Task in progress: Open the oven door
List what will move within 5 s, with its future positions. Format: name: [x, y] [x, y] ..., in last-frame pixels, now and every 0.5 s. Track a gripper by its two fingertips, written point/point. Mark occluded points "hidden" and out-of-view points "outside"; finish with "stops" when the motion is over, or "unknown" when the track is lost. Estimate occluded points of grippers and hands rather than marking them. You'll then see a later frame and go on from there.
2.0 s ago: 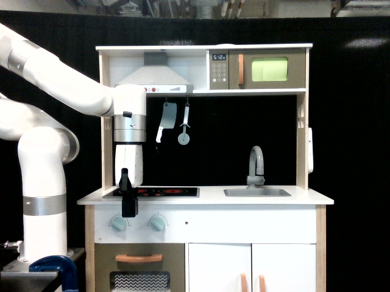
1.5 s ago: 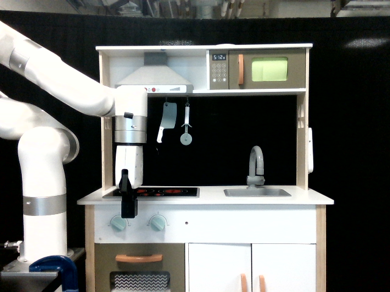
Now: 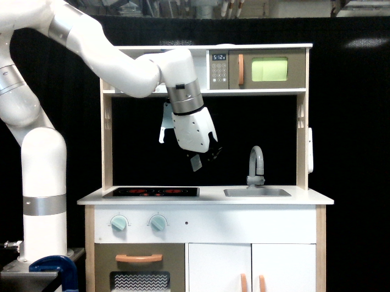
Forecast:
gripper: [191, 167]/[214, 172] [207, 153]/[236, 158] [212, 149]/[243, 154] [215, 145]/[246, 150] [215, 143]/[246, 147] [214, 141]/[245, 145] [214, 138]/[245, 142] [216, 125]/[247, 129] [218, 106]/[247, 109] [221, 88]/[248, 92] [223, 77]/[250, 81]

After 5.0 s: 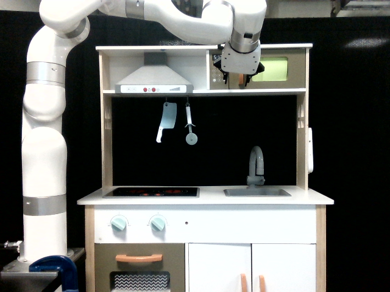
olive toy oven door with green window: [267, 69] [267, 69] [267, 69] [267, 69] [267, 69] [267, 69] [268, 69] [270, 69] [271, 69] [273, 68] [275, 67]
gripper: [223, 77]/[250, 81] [225, 72]/[253, 75] [227, 69]/[254, 72] [226, 70]/[253, 73] [236, 73]/[243, 74] [240, 74]/[240, 74] [241, 74]/[241, 74] [244, 75]/[244, 75] [249, 75]/[249, 75] [254, 74]/[254, 74] [259, 72]/[259, 72]

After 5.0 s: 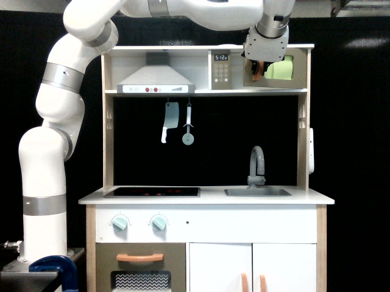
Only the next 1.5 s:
gripper: [259, 72]/[259, 72] [263, 72]/[263, 72] [265, 72]/[265, 72] [255, 68]/[278, 70]

